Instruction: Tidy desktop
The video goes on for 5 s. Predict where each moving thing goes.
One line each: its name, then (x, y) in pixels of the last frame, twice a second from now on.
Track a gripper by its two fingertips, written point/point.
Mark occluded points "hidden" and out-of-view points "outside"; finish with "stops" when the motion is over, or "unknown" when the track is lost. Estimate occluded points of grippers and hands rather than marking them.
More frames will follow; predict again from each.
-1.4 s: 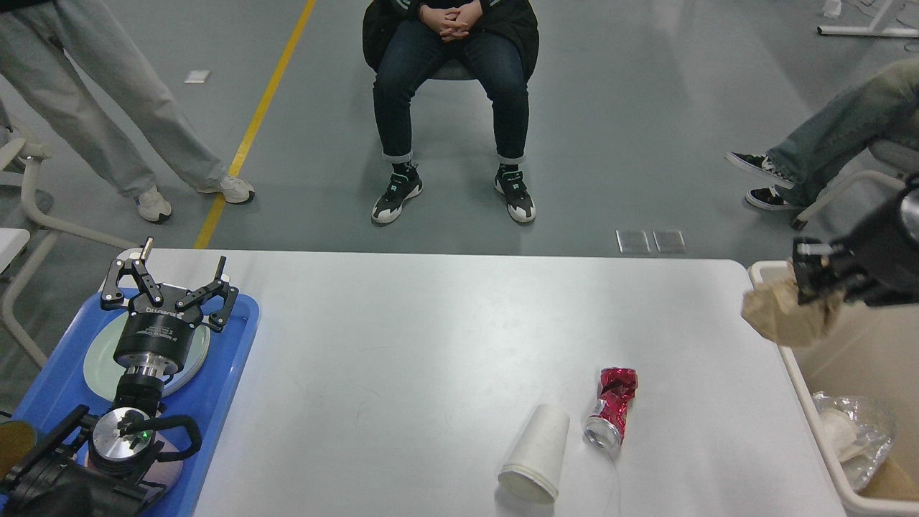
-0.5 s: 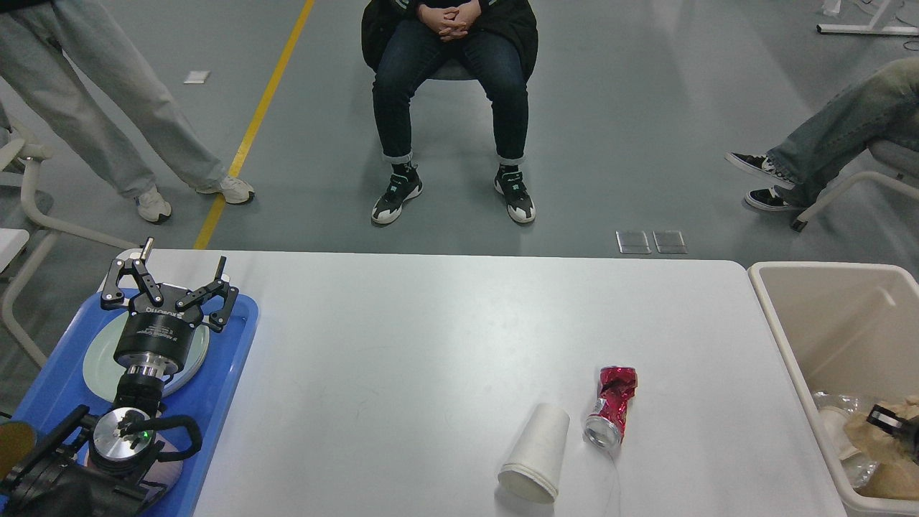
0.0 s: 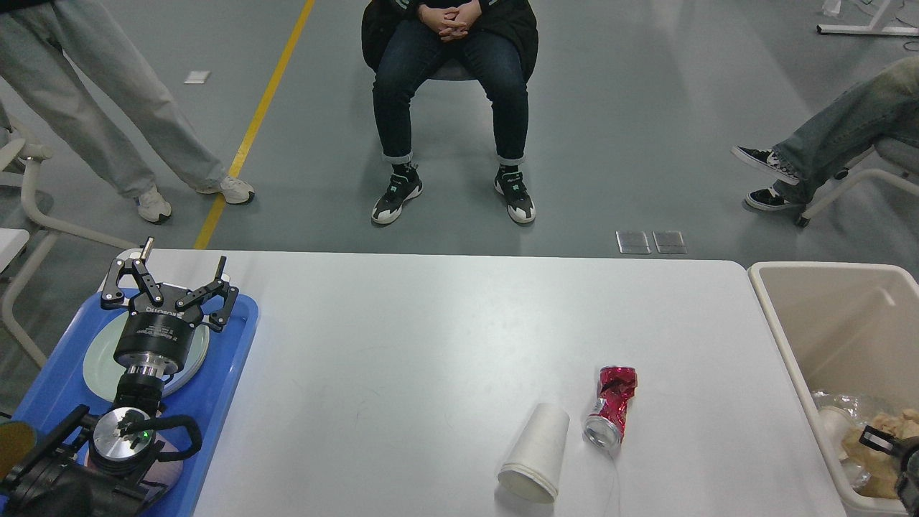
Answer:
crumpled brown paper: (882, 447) (884, 456) (886, 465) stops
robot's right gripper: (879, 435)/outside (866, 425)/outside (861, 406)/outside (793, 328)/(882, 327) (747, 303)/(841, 303) (684, 312)/(766, 315) (560, 403)/(624, 424) (526, 433)/(584, 458) (521, 443)/(573, 470) (527, 474)/(527, 474) (527, 472)/(527, 472)

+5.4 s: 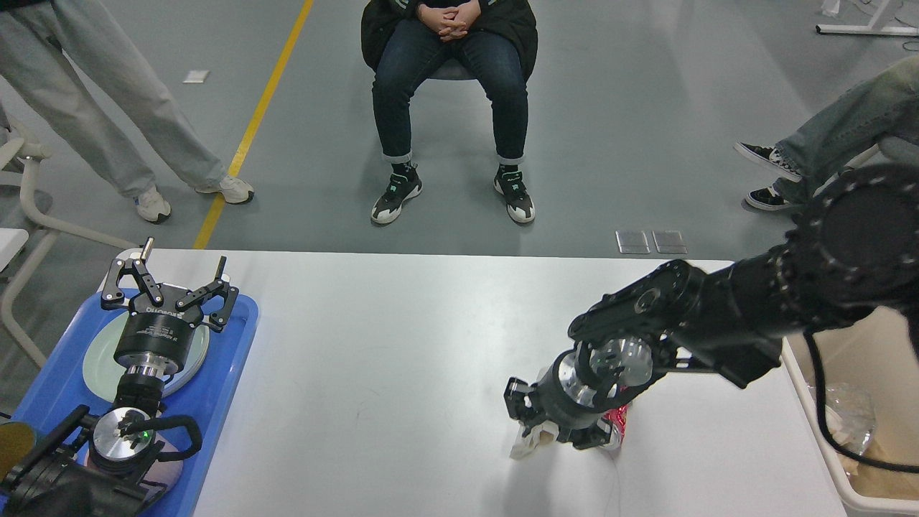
white paper cup: (541, 414) (640, 340) (765, 312) (880, 359) (910, 422) (898, 446) (868, 452) (858, 446) stops
robot's right gripper: (534, 439)/(534, 439) (639, 339)/(639, 339) (731, 322)/(731, 322) outside outside (877, 434)/outside (878, 422)/outside (892, 413)/outside (819, 345)/(898, 357) (754, 316)/(841, 312) (723, 293)/(807, 288)

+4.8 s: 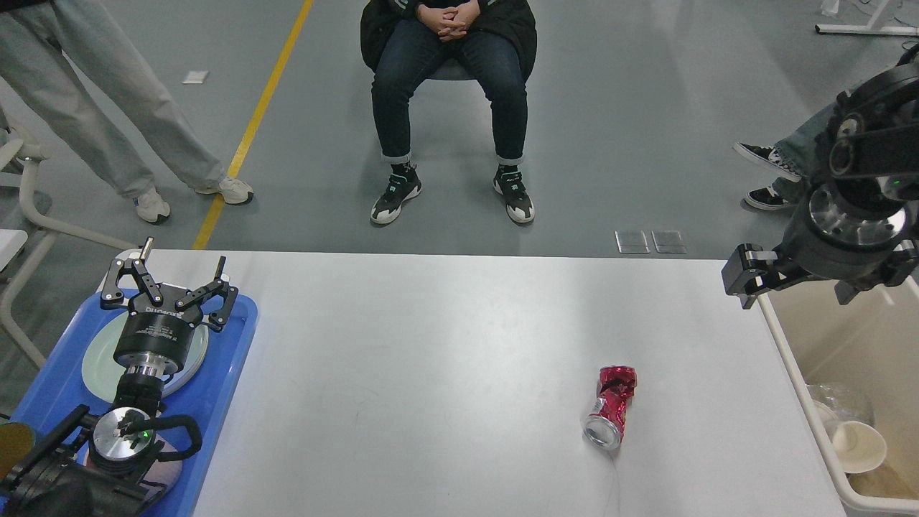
crushed red can: (612, 408) (612, 408) (612, 408) (612, 408) (609, 409) (610, 414) (638, 398) (733, 334) (791, 332) hidden (895, 421)
robot's right gripper: (741, 299)/(829, 295) (657, 335)/(730, 332) (586, 391)/(644, 392) (587, 397)/(638, 400) (601, 406)/(614, 407) (606, 414)/(606, 414) (625, 397)/(625, 397) (705, 328)/(705, 328) (808, 326)/(808, 326) outside (903, 418)/(903, 418)

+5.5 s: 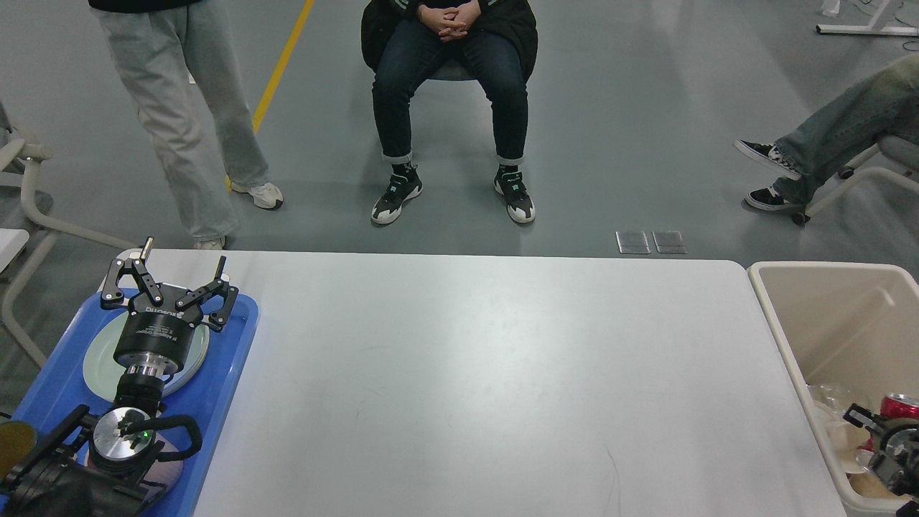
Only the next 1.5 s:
crushed red can: (889, 429) (863, 451) hidden hidden
robot's right gripper: (885, 423)/(902, 432) (860, 409)/outside (871, 323)/outside (793, 204)/(761, 255)

